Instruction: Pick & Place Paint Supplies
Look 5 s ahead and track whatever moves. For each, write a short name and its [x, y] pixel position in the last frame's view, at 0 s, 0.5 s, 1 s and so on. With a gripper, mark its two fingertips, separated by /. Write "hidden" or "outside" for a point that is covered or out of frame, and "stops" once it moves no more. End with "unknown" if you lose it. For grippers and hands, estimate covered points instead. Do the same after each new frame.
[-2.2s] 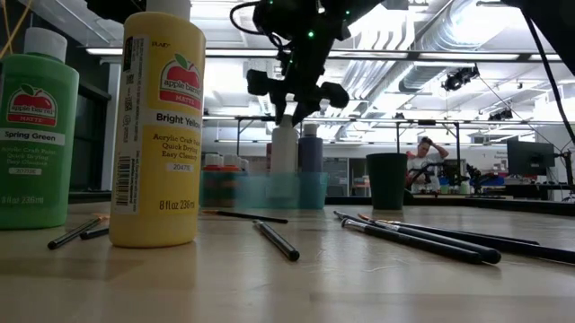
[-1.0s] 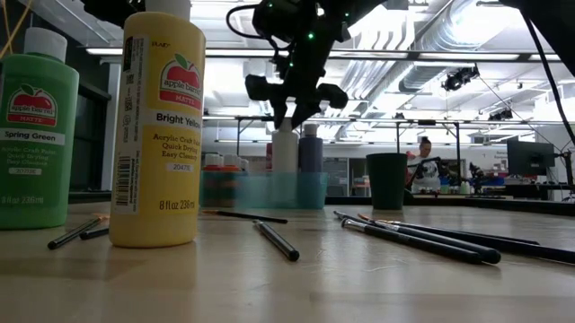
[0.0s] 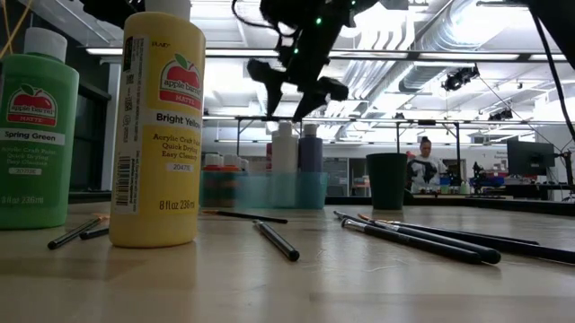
robot's left gripper: [168, 41]/[155, 34] [165, 44]/[152, 37] [152, 63]/[149, 66] [142, 78]/[143, 81] [147, 86]/[145, 87] [145, 112]/[143, 112] [139, 124]/[139, 125] [141, 129]/[140, 131] [134, 150]/[137, 152] [143, 158]/[149, 161] [148, 159]/[153, 160]
robot's right gripper: [271, 114]/[294, 119] [268, 45]/[284, 65] [278, 24]/[291, 46] outside/[301, 18] outside/[337, 4] outside outside outside outside outside outside

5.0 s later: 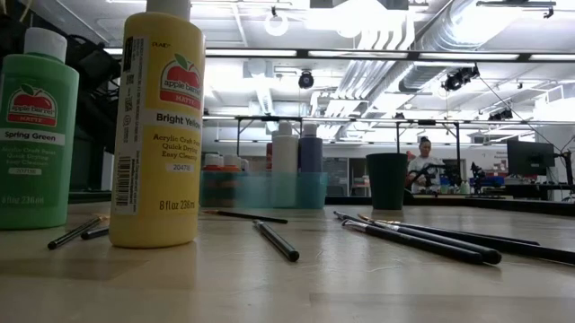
green paint bottle: hidden hidden hidden [238, 58] [255, 51] [254, 48] [256, 47] [256, 48] [252, 50] [264, 87] [274, 127]
robot's left gripper: [148, 159]/[153, 160] [167, 126]/[170, 124] [182, 70]/[184, 67] [221, 58]/[221, 54] [257, 49]/[257, 45] [256, 47]/[256, 43] [257, 45]/[257, 40] [257, 46]/[257, 41] [246, 48]/[247, 44] [229, 48]/[231, 46] [226, 52]/[228, 50]
robot's right gripper: outside outside outside outside outside/[250, 4] [250, 1]/[257, 17] outside/[255, 14] [250, 1]/[252, 8] [258, 14]/[261, 20] [279, 49]/[284, 53] [269, 106]/[275, 109]

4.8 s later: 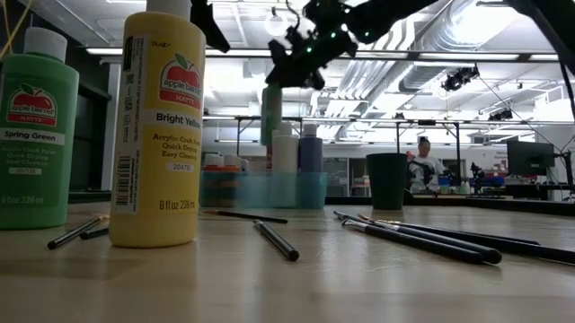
green paint bottle: [271, 109] [278, 153] hidden hidden hidden hidden hidden hidden hidden hidden hidden
robot's left gripper: [228, 50]/[230, 48] [226, 52]/[228, 50] [226, 52]/[228, 50] [226, 52]/[228, 50] [226, 52]/[228, 50] [226, 52]/[228, 50] [223, 55]/[224, 54] [184, 55]/[172, 46] [156, 55]/[136, 42] [115, 40]/[72, 15] [72, 33]/outside
robot's right gripper: [269, 81]/[275, 84] [273, 121]/[279, 122] [279, 124]/[286, 126] [283, 131]/[290, 133] [284, 135]/[293, 137] [282, 134]/[294, 136] [289, 105]/[301, 110] [331, 66]/[339, 74] [355, 30]/[362, 45] [376, 27]/[384, 46] [428, 10]/[429, 38]

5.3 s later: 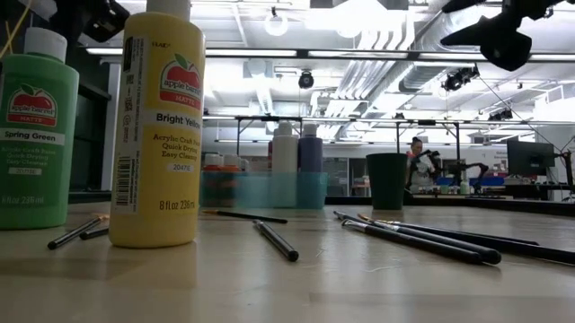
spring green paint bottle: [34, 131] [37, 131] [79, 107] [131, 77] [192, 63] [236, 94] [250, 130] [255, 153] [258, 167] stops
robot's left gripper: [68, 43]/[5, 7] [74, 66]/[12, 35] [71, 64]/[40, 47] [110, 28]/[90, 14] [189, 21]/[185, 16] [235, 65]/[234, 65] [249, 101]/[248, 101] [253, 125]/[251, 126] [258, 135]/[256, 136] [257, 135]/[255, 136] [262, 132]/[261, 133]
robot's right gripper: [442, 10]/[441, 39] [445, 7]/[443, 36] [449, 7]/[445, 36] [449, 8]/[444, 37] [444, 10]/[442, 38] [440, 14]/[439, 40] [435, 15]/[437, 41] [433, 16]/[436, 42] [431, 20]/[435, 44] stops

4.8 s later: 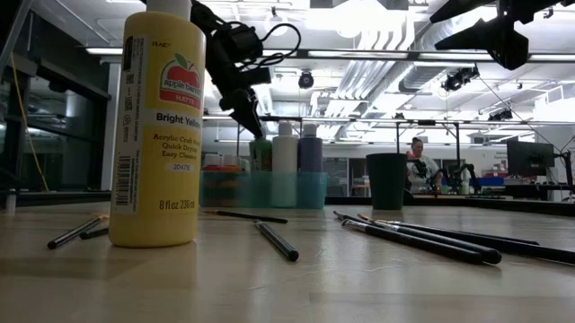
yellow paint bottle: [158, 119] [158, 119] [158, 119] [158, 119] [158, 119] [158, 119] [158, 119] [158, 119] [158, 119] [158, 119] [172, 105]
robot's left gripper: [261, 132]/[260, 134] [264, 130]/[262, 133] [269, 116]/[267, 121] [270, 94]/[268, 97] [263, 78]/[260, 80] [246, 58]/[238, 55] [229, 36]/[212, 23] [208, 4]/outside outside [196, 5]/outside [190, 40]/outside
robot's right gripper: [430, 21]/[435, 45] [430, 21]/[435, 45] [430, 21]/[435, 44] outside/[428, 22] [443, 10]/[432, 38] [451, 65]/[444, 88] [463, 69]/[452, 92] stops

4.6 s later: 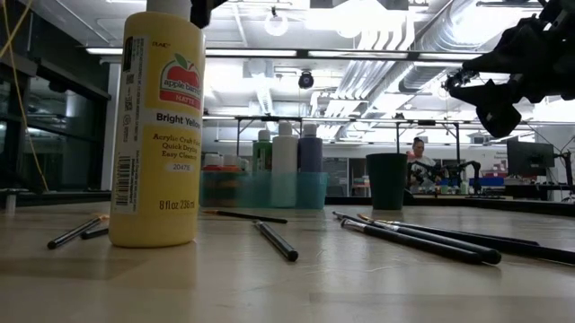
yellow paint bottle: [158, 119] [176, 102] [193, 84] [211, 66] [233, 83] [255, 100] [258, 131] [257, 153] [257, 162] [260, 165] [262, 166]
robot's left gripper: [196, 16]/outside [190, 36]/outside [178, 25]/[154, 4] [218, 6]/outside [250, 35]/[246, 34] [258, 66]/[254, 66] [260, 98]/[256, 98] [258, 118]/[254, 118] [257, 126]/[254, 126] [262, 124]/[256, 125] [269, 105]/[264, 106]

